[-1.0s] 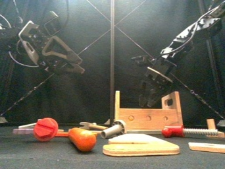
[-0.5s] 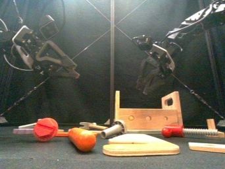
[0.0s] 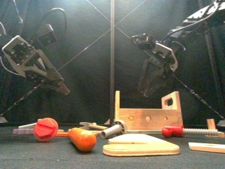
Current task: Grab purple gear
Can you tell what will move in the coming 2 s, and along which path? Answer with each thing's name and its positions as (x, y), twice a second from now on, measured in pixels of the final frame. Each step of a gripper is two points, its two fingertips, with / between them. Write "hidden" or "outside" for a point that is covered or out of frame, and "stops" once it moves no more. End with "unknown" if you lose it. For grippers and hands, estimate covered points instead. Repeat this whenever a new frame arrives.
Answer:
left gripper: (63, 81)/(68, 93) (39, 105)/(50, 111) (25, 120)/(39, 121) (24, 132)/(36, 128) (23, 134)/(31, 129)
right gripper: (140, 92)/(146, 97) (141, 98)/(147, 102) (142, 100)/(148, 104) (142, 102)/(148, 106) (142, 103)/(149, 106)

